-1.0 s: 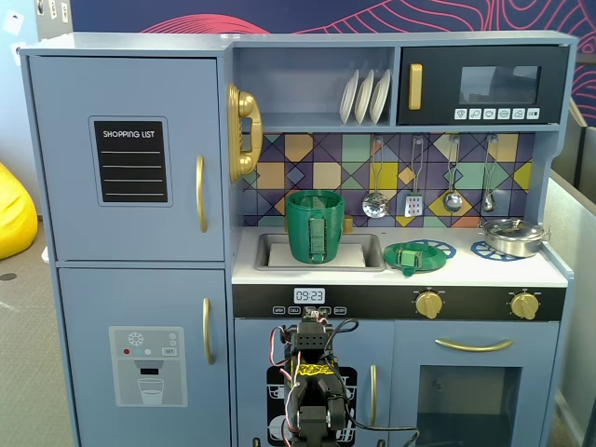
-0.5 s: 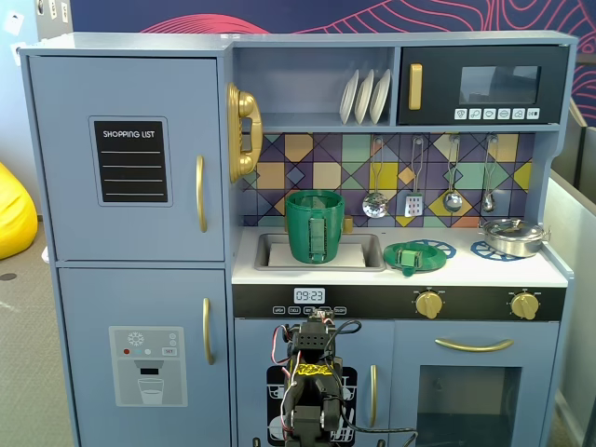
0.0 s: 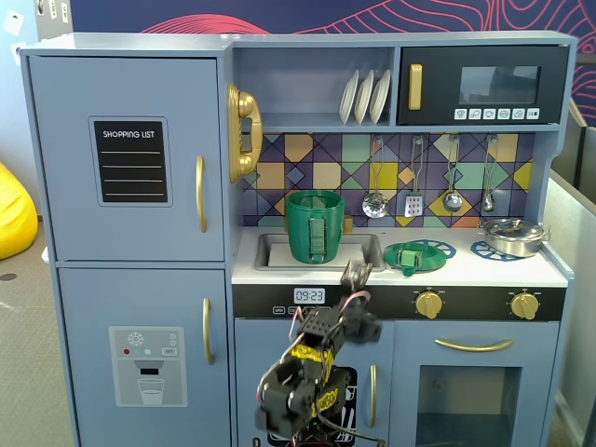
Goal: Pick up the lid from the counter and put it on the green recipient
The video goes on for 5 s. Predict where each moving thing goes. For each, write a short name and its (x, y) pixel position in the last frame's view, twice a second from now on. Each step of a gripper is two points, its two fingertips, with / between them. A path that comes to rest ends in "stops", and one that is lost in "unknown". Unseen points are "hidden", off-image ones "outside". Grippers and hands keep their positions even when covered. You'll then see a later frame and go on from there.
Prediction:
green plastic lid: (414, 257) (414, 257) (414, 257) (414, 257) (410, 241) (364, 194) (319, 187) (311, 189) (312, 193) (313, 197) (313, 197)
black robot gripper: (373, 321)/(359, 318) (408, 270)/(383, 266) (419, 260)/(397, 258) (416, 260)/(402, 258) (413, 244)/(399, 242) (372, 197)/(357, 196) (332, 190)/(316, 190) (327, 192)/(310, 192) (331, 195)/(311, 194) (335, 198)/(312, 197) (336, 229)/(314, 228)

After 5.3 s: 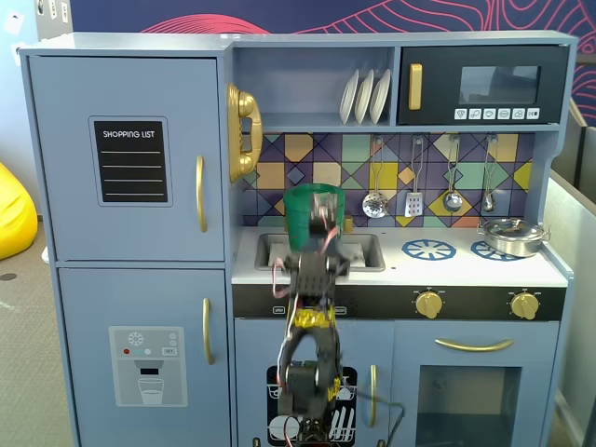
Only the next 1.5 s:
black robot gripper: (336, 251)/(315, 250) (327, 333)/(318, 333) (319, 359)/(313, 359) (319, 359)/(313, 359)

